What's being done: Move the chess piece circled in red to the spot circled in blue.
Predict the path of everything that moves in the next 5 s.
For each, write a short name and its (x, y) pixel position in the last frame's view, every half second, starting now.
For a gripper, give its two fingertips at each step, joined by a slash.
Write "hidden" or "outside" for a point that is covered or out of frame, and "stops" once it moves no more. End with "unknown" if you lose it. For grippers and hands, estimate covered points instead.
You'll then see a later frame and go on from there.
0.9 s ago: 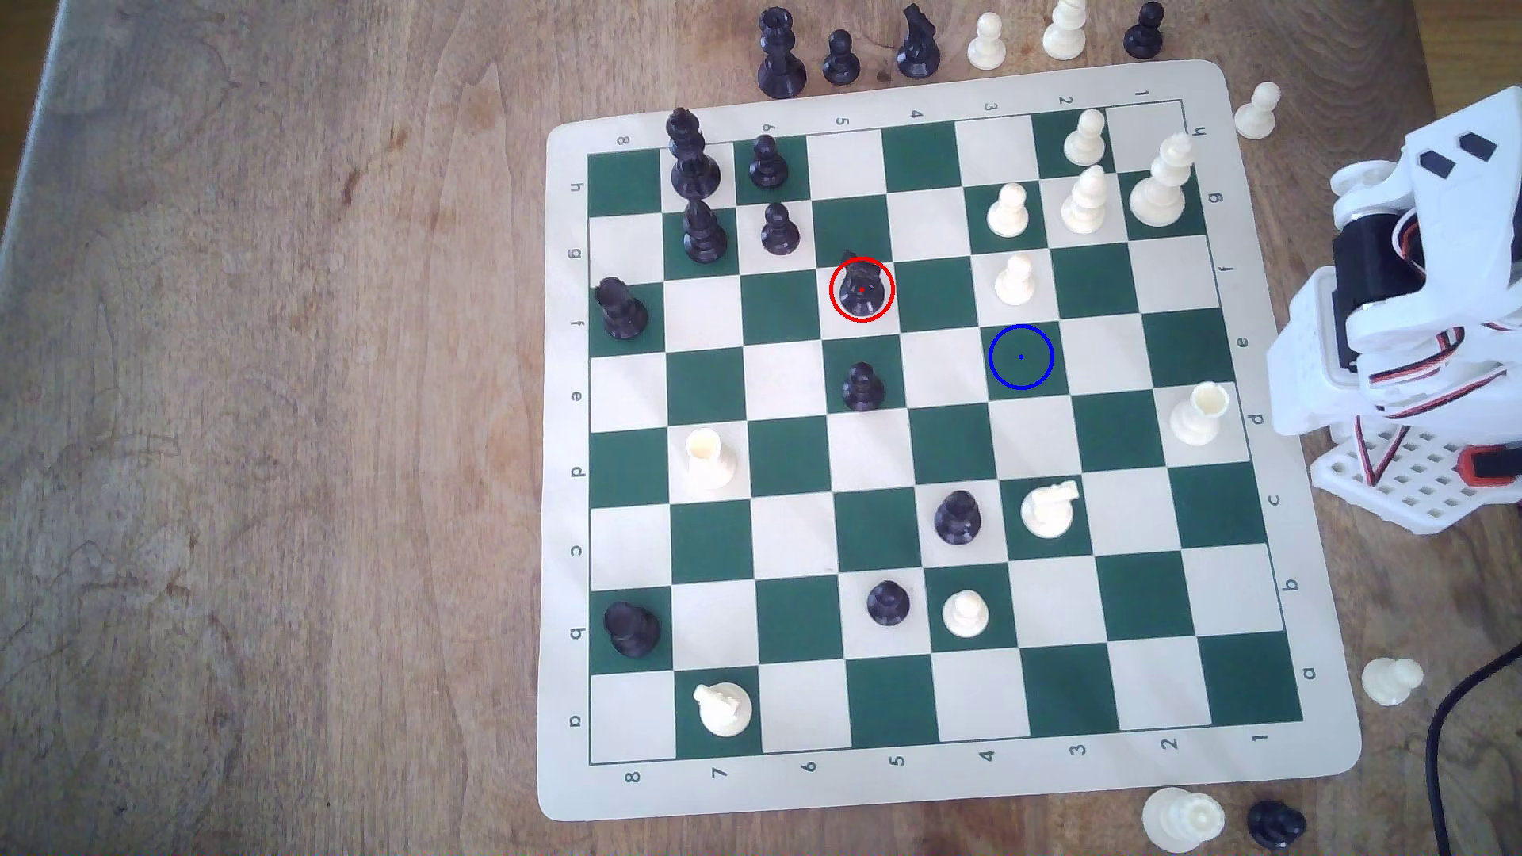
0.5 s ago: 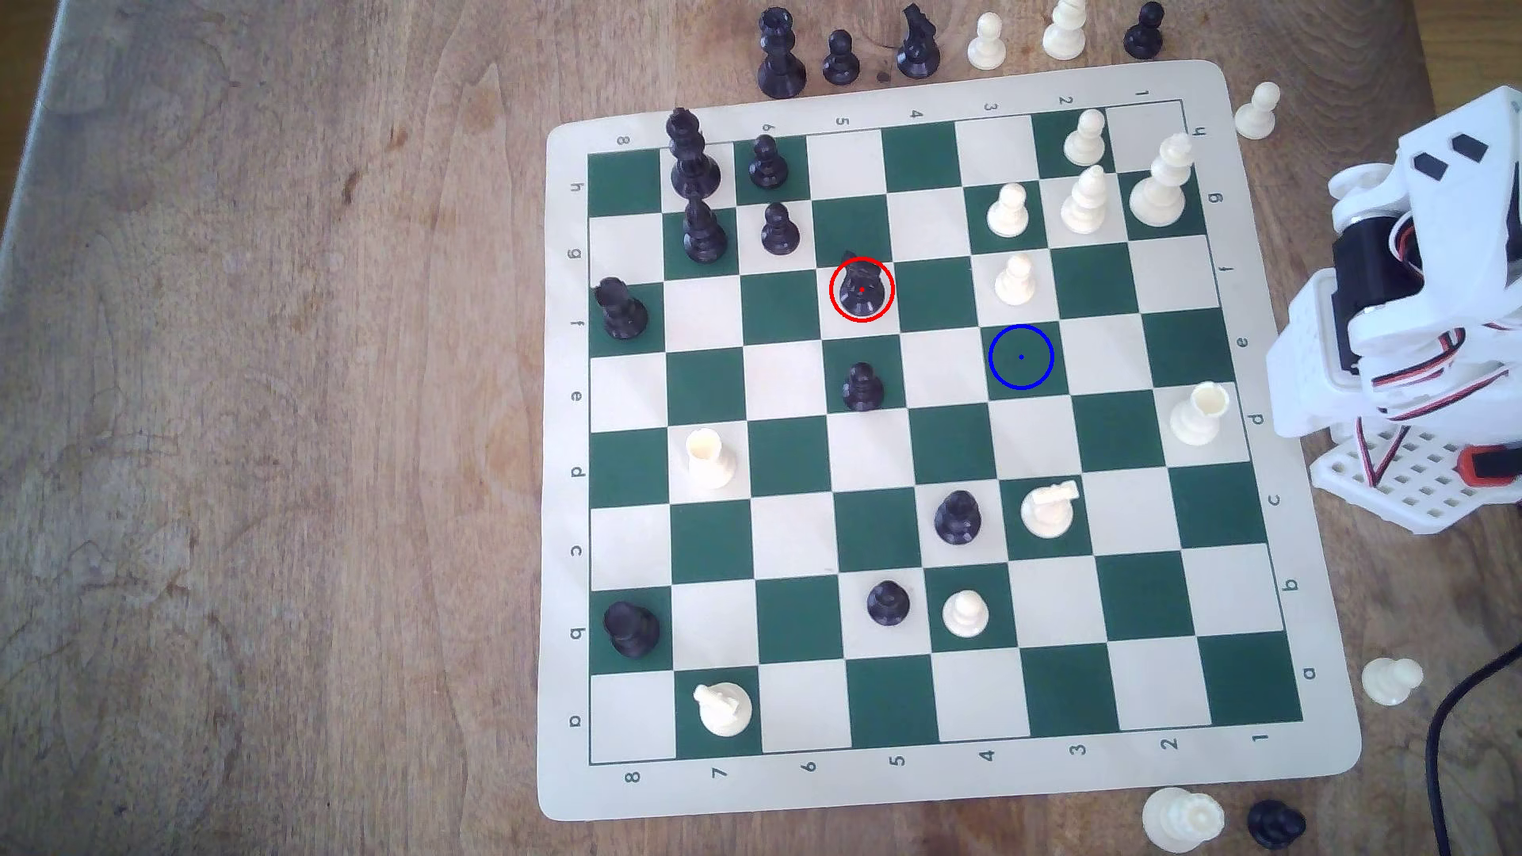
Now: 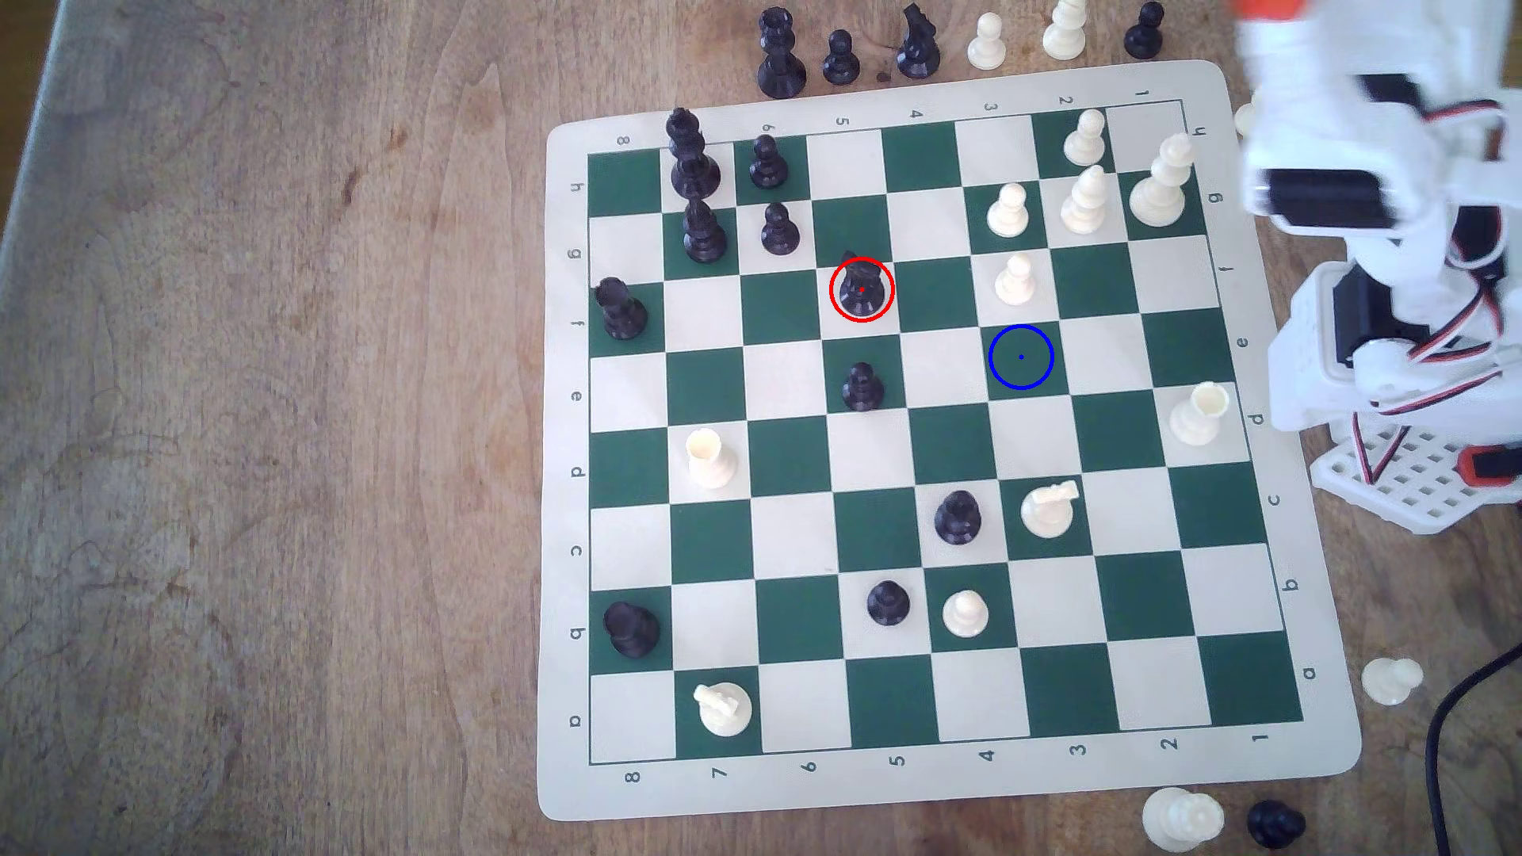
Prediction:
black chess knight: (861, 285) (861, 285) (861, 285) (861, 285) (861, 285) (861, 285) (861, 285) (860, 280) (857, 266) (854, 252) (941, 280)
gripper: outside (922, 163)/(922, 162) (888, 149)/(889, 147) (914, 233)/(920, 208) (872, 241)/(886, 203) (848, 269)/(859, 234) (843, 281)/(854, 247) (844, 287)/(851, 263) (839, 289)/(843, 279) (831, 277)/(833, 271) (924, 279)/(925, 273)

